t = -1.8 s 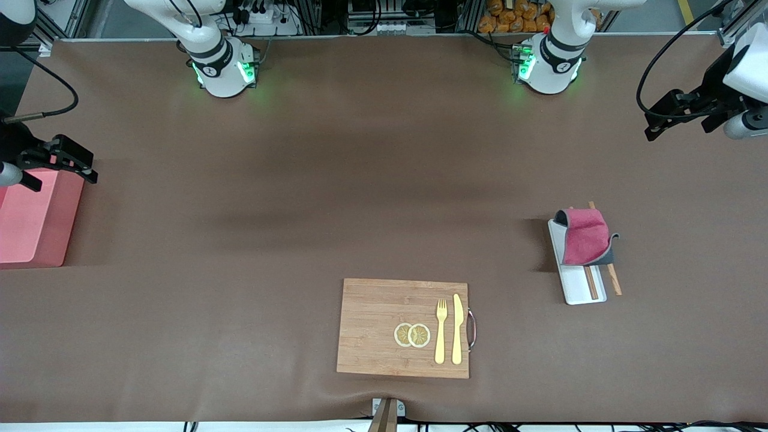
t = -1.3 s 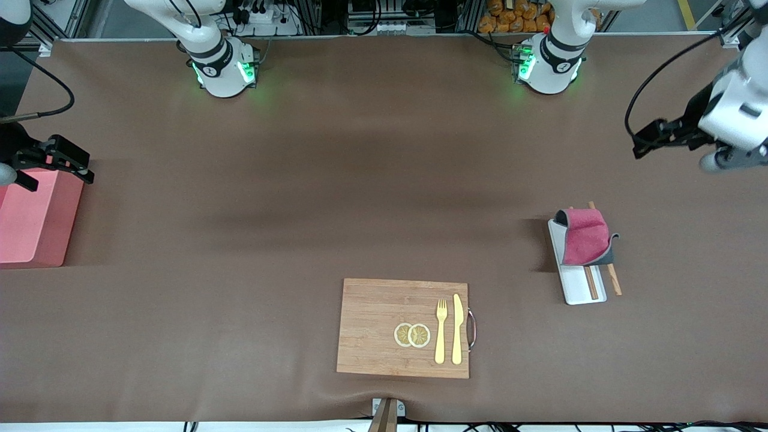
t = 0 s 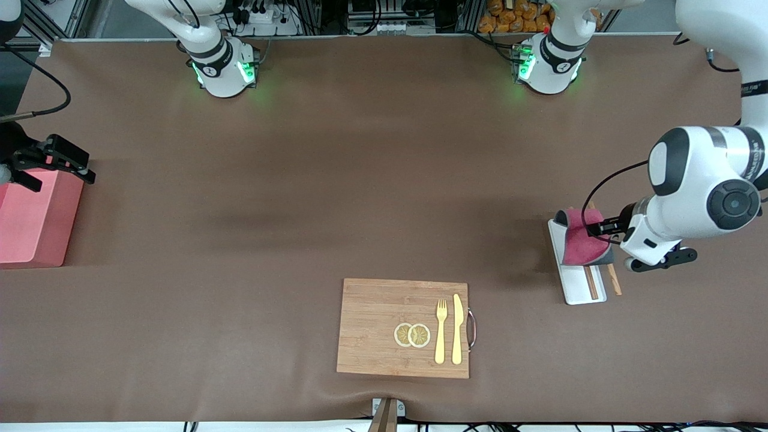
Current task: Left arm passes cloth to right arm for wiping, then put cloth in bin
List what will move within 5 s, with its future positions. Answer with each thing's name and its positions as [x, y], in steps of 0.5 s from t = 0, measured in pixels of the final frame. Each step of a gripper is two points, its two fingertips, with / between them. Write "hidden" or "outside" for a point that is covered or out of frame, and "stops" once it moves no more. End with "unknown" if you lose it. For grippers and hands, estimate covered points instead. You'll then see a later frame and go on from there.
pink and grey cloth: [586, 236] [586, 236] [586, 236] [586, 236] [586, 237] [586, 239] [564, 238] [500, 224] [419, 203] [349, 203] [314, 215]
robot's left gripper: [592, 230]/[626, 222] [590, 239]/[619, 232] [593, 244]/[613, 239] [596, 243]/[609, 240] [604, 242]/[605, 242] [605, 244]/[605, 244] [595, 231]/[596, 231] [526, 213]/[526, 213] [439, 185]/[439, 184] [356, 179]/[357, 179] [314, 194]/[315, 194]
robot's right gripper: [43, 187]/[92, 180] [45, 187]/[94, 180] [48, 188]/[96, 180] [52, 188]/[100, 181] [52, 189]/[100, 181] [51, 188]/[99, 180] [49, 186]/[96, 179] [92, 164]/[132, 171] [164, 158]/[190, 181] [232, 184]/[249, 215] [276, 178]/[292, 213]

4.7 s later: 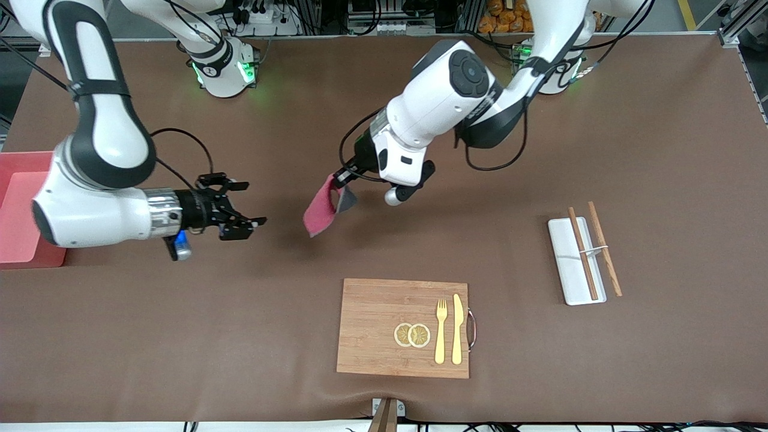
pink and grey cloth: [326, 205] [309, 218] [317, 216] [312, 215] [300, 220] [308, 226] [252, 232] [173, 237] [122, 245] [178, 243] [263, 228]
robot's left gripper: [336, 183]/[336, 183] [309, 198]/[310, 197] [308, 199]/[308, 199] [309, 202]/[310, 200] [323, 217]/[335, 196] [421, 223]/[443, 193] [540, 223]/[573, 201] [600, 212]/[640, 196] [622, 192]/[665, 179] [641, 181]/[690, 174] [655, 164]/[705, 157]
robot's right gripper: [250, 186]/[266, 218] [287, 176]/[302, 211] [315, 187]/[324, 208] [317, 201]/[317, 202] [294, 209]/[294, 210] [301, 217]/[302, 218] [249, 232]/[250, 233] [159, 242]/[160, 242] [101, 249]/[103, 249] [174, 250]/[176, 250] [249, 233]/[250, 233]

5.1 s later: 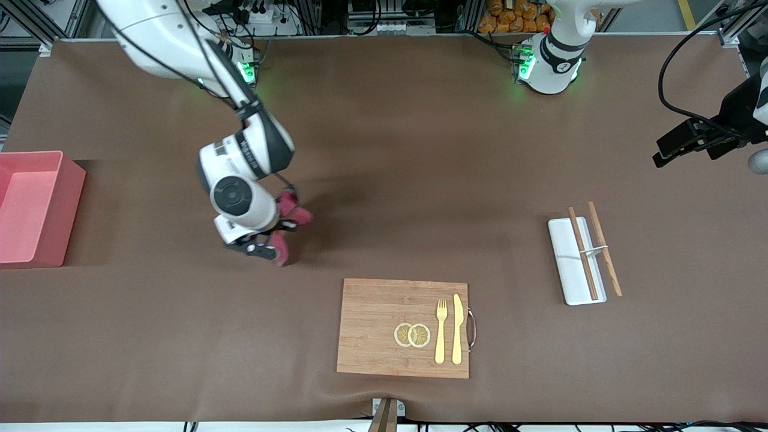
pink and grey cloth: [287, 223] [309, 222] [243, 230] [115, 226] [24, 215] [10, 220] [16, 228] [18, 232] [18, 232] hidden [18, 232]
robot's left gripper: [657, 163]/[707, 155] [656, 162]/[705, 154] [655, 163]/[704, 155] [652, 163]/[701, 156] [650, 164]/[699, 156] [650, 164]/[699, 157] [650, 164]/[699, 157] [651, 164]/[700, 156] [651, 164]/[700, 157] [647, 170]/[695, 162] [646, 172]/[694, 164]
robot's right gripper: [275, 226]/[276, 226] [317, 220]/[318, 221] [239, 236]/[240, 237] [110, 238]/[112, 238] outside outside outside/[13, 227] outside/[11, 222] [24, 240]/[60, 230] [110, 242]/[148, 243] [104, 196]/[145, 199]

